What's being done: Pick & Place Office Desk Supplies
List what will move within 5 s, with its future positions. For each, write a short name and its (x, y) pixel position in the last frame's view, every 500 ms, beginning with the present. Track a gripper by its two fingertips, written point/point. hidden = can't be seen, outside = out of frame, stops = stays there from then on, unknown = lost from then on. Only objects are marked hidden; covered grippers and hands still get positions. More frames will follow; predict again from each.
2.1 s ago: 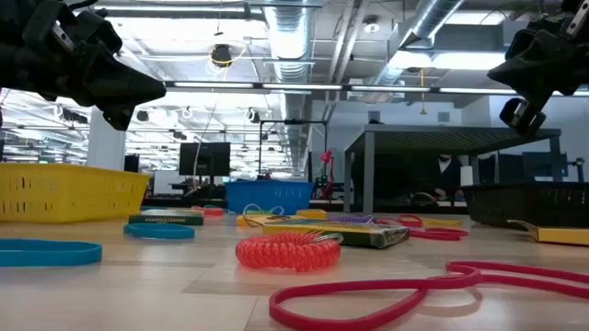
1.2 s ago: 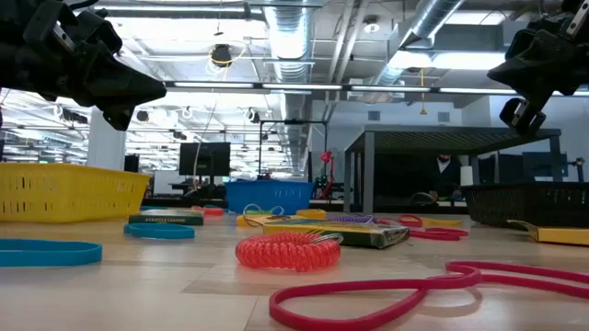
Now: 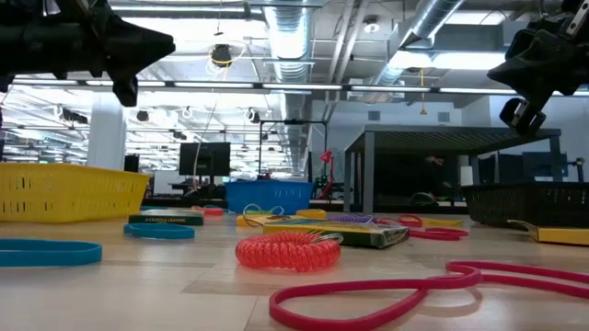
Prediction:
robot's left gripper: (176, 46)/(174, 40) (177, 46)/(176, 41) (177, 43)/(176, 38) (177, 42)/(176, 36) (179, 31)/(178, 25) (179, 30)/(178, 24) (181, 38)/(180, 32) stops
robot's right gripper: (488, 75)/(487, 77) (488, 75)/(487, 77) (485, 71)/(484, 73) (474, 7)/(472, 9) outside outside (441, 9)/(429, 28) (473, 96)/(458, 105) (492, 182)/(477, 183) (516, 191)/(499, 192) (504, 197)/(484, 197)

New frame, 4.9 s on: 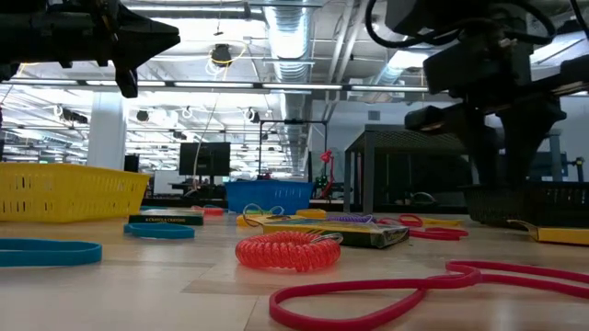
yellow crayon box: (569, 234) (569, 234) (570, 234) (574, 236) (573, 236) (574, 236) (570, 234) (566, 231) (555, 192) (536, 152) (522, 136)
robot's right gripper: (508, 192)/(490, 192) (525, 211)/(500, 212) (521, 217)/(497, 217) (546, 233)/(522, 232) (537, 235)/(535, 235) (556, 234)/(519, 234) (532, 234)/(521, 234) (533, 234)/(532, 234) (527, 179)/(527, 179) (502, 119)/(502, 119) (508, 107)/(508, 107)

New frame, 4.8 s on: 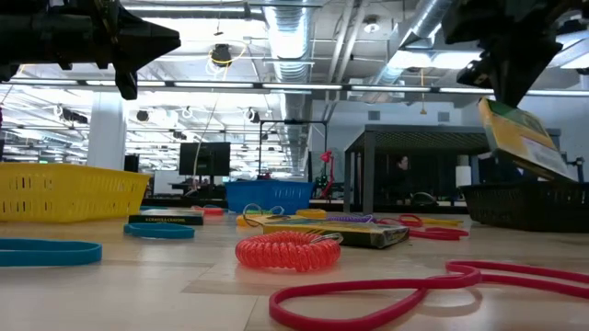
yellow crayon box: (526, 140) (517, 130) (523, 142) (528, 154) (533, 162) (543, 165) hidden hidden hidden hidden hidden
robot's left gripper: (182, 40)/(181, 35) (182, 41)/(181, 35) (182, 41)/(181, 36) (182, 42)/(181, 36) (182, 42)/(181, 36) (182, 41)/(181, 36) (182, 41)/(181, 36) (182, 40)/(181, 35) (182, 36)/(180, 30) (175, 27)/(173, 21) (179, 10)/(176, 4)
robot's right gripper: (504, 112)/(504, 112) (513, 103)/(513, 103) (518, 114)/(518, 114) (512, 129)/(512, 129) (519, 135)/(519, 135) (526, 143)/(526, 143) (533, 138)/(520, 142) (528, 56)/(512, 69) (552, 43)/(531, 70) (543, 107)/(550, 123) outside

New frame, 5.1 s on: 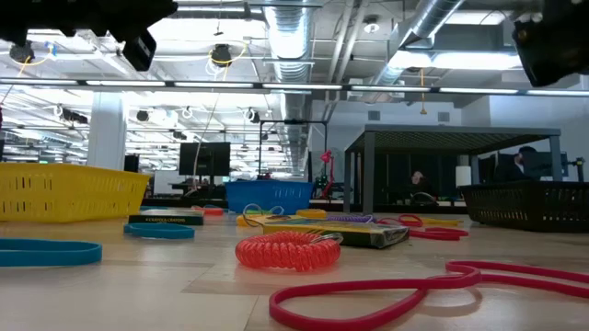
red rubber band: hidden hidden hidden hidden hidden (586, 258) (559, 209) (484, 94) (341, 4) hidden hidden
robot's left gripper: (178, 5)/outside outside outside outside outside outside outside outside outside outside outside
robot's right gripper: outside outside outside outside outside outside outside (457, 46)/(457, 46) outside outside outside

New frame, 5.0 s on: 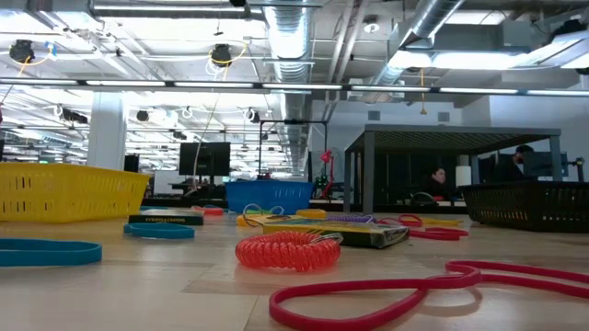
red rubber band: hidden hidden hidden hidden hidden hidden hidden hidden (123, 98) (120, 109) (103, 102)
robot's left gripper: outside outside outside outside outside outside outside (159, 32)/(159, 32) (138, 45)/(138, 45) (120, 59)/(120, 59) (114, 40)/(114, 40)

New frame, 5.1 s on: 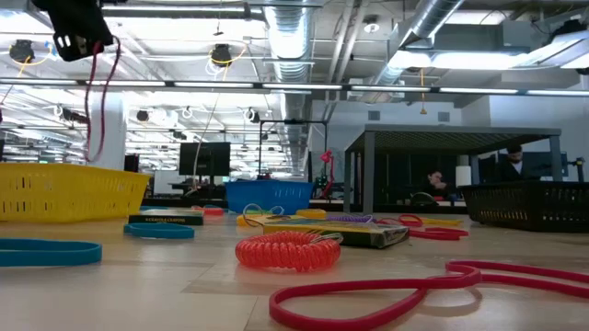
red rubber band: (99, 99) (69, 125) (57, 154) (53, 166) (63, 165) hidden hidden hidden hidden hidden hidden
robot's left gripper: (111, 44)/(111, 44) (85, 83)/(85, 83) (72, 120)/(72, 120) (63, 136)/(62, 135) (82, 137)/(80, 127) (92, 128)/(87, 110) (152, 70)/(127, 44) (140, 78)/(88, 57) (77, 121)/outside (86, 138)/(9, 116) (90, 198)/(14, 193)

